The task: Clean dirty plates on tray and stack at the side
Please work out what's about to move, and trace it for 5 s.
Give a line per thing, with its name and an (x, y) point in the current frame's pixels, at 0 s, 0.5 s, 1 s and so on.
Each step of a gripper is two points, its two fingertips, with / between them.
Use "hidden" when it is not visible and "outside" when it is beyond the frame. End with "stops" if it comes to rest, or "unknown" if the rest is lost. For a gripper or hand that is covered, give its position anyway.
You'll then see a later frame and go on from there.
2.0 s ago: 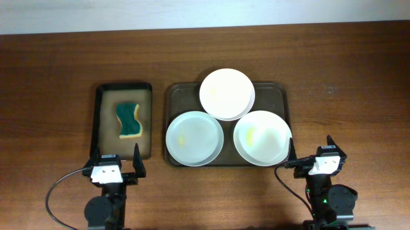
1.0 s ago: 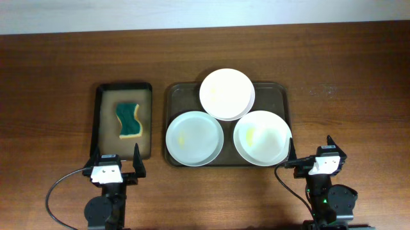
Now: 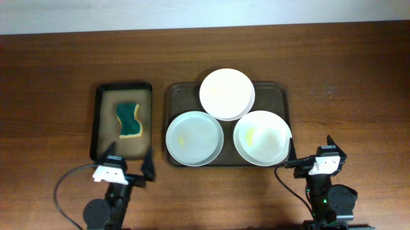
green and yellow sponge: (129, 120) (129, 120) (129, 120) (129, 120) (129, 120) (129, 120) (128, 119) (127, 115) (127, 115) (120, 109) (117, 100)
robot's left gripper: (115, 142)/(149, 146) (132, 136)/(165, 159) (122, 94)/(156, 103) (112, 105)/(143, 100) (118, 114)/(146, 109) (116, 121)/(138, 115) (130, 124)/(132, 123) (114, 117)/(141, 109) (125, 123)/(134, 121) (121, 111)/(121, 111) (118, 102)/(118, 102)

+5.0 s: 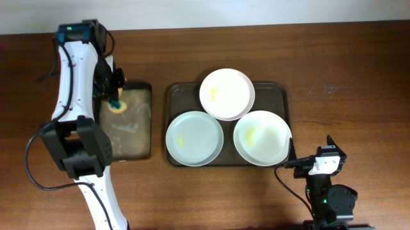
green and yellow sponge: (117, 100) (120, 103) (125, 95) (124, 95) (122, 96) (121, 97) (117, 95) (123, 111) (142, 98) (189, 132) (200, 141)
robot's left gripper: (118, 102)/(118, 102) (121, 110)/(122, 110) (128, 100)/(129, 100) (131, 80)/(131, 79) (128, 78)/(128, 78) (127, 103)/(127, 103) (123, 99)/(123, 99) (133, 125)/(134, 125) (136, 97)/(136, 97) (198, 140)/(198, 140) (192, 142)/(207, 141)

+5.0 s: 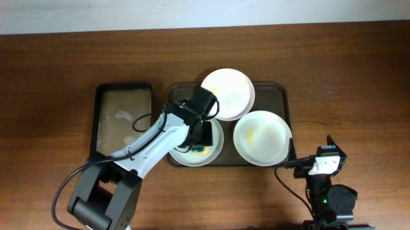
robot's left gripper: (190, 141)/(209, 140) (173, 121)/(206, 118) (133, 117)/(168, 108) (128, 120)/(162, 110) (128, 120)/(163, 110) (131, 121)/(165, 111) (131, 121)/(166, 111) (133, 125)/(166, 116) (134, 125)/(168, 116) (159, 131)/(176, 128) (180, 138)/(194, 136)
robot's right gripper: (291, 139)/(326, 137) (291, 139)/(326, 137) (277, 142)/(309, 131) (300, 155)/(338, 130) (293, 107)/(307, 105) (232, 117)/(253, 113) (224, 125)/(232, 124) (219, 133)/(227, 132) (215, 138)/(222, 137) (220, 138)/(220, 138) (220, 138)/(220, 138)

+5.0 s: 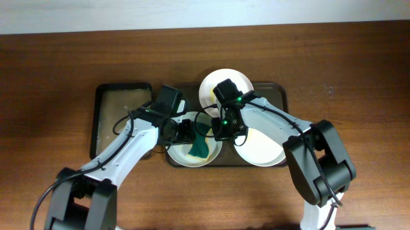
green and yellow sponge: (200, 141) (199, 141) (190, 142) (172, 140) (176, 135) (169, 134) (138, 130) (114, 127) (112, 130) stops
light blue plate: (193, 139) (193, 139) (192, 140) (190, 141) (190, 141) (190, 142) (194, 137) (199, 120) (200, 91) (212, 104) (266, 87)
robot's left gripper: (180, 138)/(194, 137) (189, 139)/(195, 138) (187, 142)/(187, 142) (163, 135)/(163, 135) (180, 125)/(180, 125) (162, 140)/(162, 140) (129, 110)/(129, 110) (100, 122)/(100, 122) stops
robot's right gripper: (220, 138)/(220, 138) (220, 138)/(220, 138) (219, 138)/(219, 138) (218, 139)/(218, 139) (218, 139)/(218, 139) (217, 139)/(218, 139) (220, 139)/(220, 139) (230, 113)/(230, 113) (217, 82)/(217, 82) (224, 92)/(225, 92) (291, 89)/(291, 89)

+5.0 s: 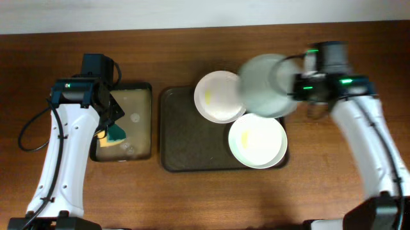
green and yellow sponge: (112, 130) (112, 130) (112, 130) (112, 130) (112, 130) (119, 128) (136, 123) (167, 116) (184, 125) (178, 128) (156, 120)
light blue plate: (270, 86) (313, 94) (318, 99) stops
pale pink plate: (222, 97) (222, 97) (222, 97) (222, 97) (218, 98) (208, 107) (196, 122) (192, 130) stops
robot's left gripper: (101, 125)/(101, 125) (102, 124)/(102, 124) (102, 123)/(102, 123) (102, 123)/(102, 123) (102, 123)/(102, 123) (102, 123)/(102, 123) (122, 114)/(122, 114) (165, 110)/(165, 110) (182, 122)/(182, 122) (167, 133)/(167, 133) (148, 113)/(148, 113)
robot's right gripper: (301, 90)/(301, 90) (350, 109)/(350, 109) (322, 86)/(343, 99) (241, 89)/(265, 87) (236, 93)/(244, 92) (239, 99)/(242, 99) (217, 115)/(217, 115) (216, 122)/(216, 122) stops

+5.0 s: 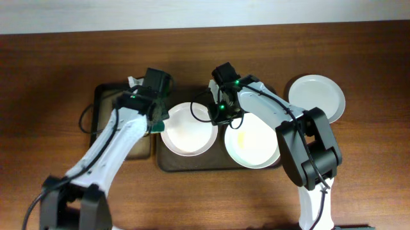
green and yellow sponge: (156, 120) (184, 124) (176, 127) (142, 116) (113, 129) (108, 132) stops
pale pink plate: (189, 129) (189, 129) (189, 129) (188, 127) (197, 106) (205, 92) (230, 86) (297, 73) (318, 87) (317, 97) (317, 98)
robot's left gripper: (148, 113)/(148, 113) (182, 117)/(182, 117) (161, 133)/(161, 133) (127, 112)/(127, 112) (91, 127)/(91, 127) (92, 128)/(92, 128) (93, 128)/(93, 128) stops
robot's right gripper: (214, 121)/(215, 121) (214, 119)/(214, 119) (212, 120)/(212, 120) (214, 117)/(214, 117) (221, 90)/(221, 90) (206, 74)/(206, 74) (244, 74)/(245, 74) (341, 84)/(341, 84) (342, 94)/(344, 95) (331, 98)/(343, 106) (274, 114)/(290, 115)

